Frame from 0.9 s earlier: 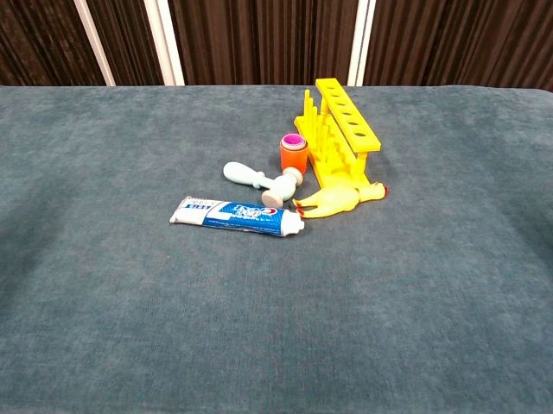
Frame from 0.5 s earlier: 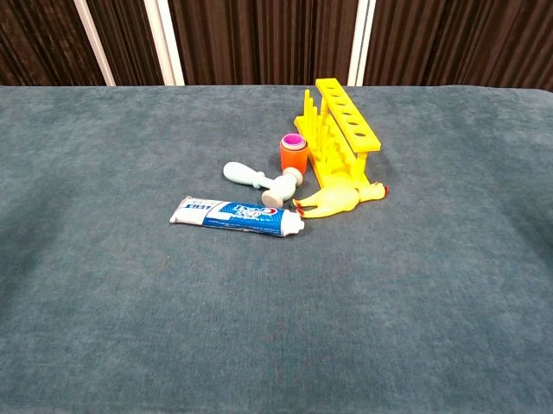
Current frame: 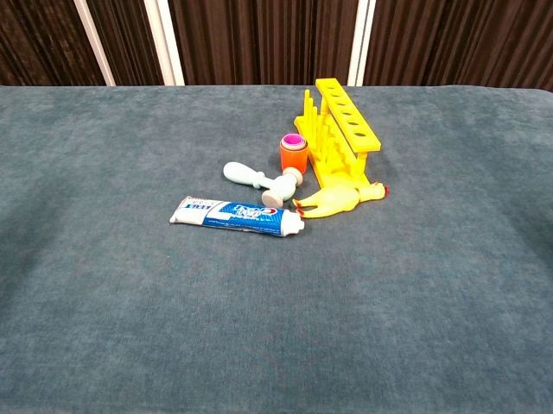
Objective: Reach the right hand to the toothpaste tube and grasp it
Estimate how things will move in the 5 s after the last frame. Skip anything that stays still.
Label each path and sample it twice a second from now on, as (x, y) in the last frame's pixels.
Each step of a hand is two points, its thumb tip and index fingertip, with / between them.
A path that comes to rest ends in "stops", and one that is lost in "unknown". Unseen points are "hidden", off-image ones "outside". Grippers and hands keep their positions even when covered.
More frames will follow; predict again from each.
right robot hand: outside outside outside (409, 210)/(351, 104) (319, 250)/(281, 159) (290, 249)/(267, 178) (263, 249)/(249, 189) (248, 242)/(241, 198) (243, 242)/(240, 201) (244, 237)/(241, 198) (245, 233)/(242, 195)

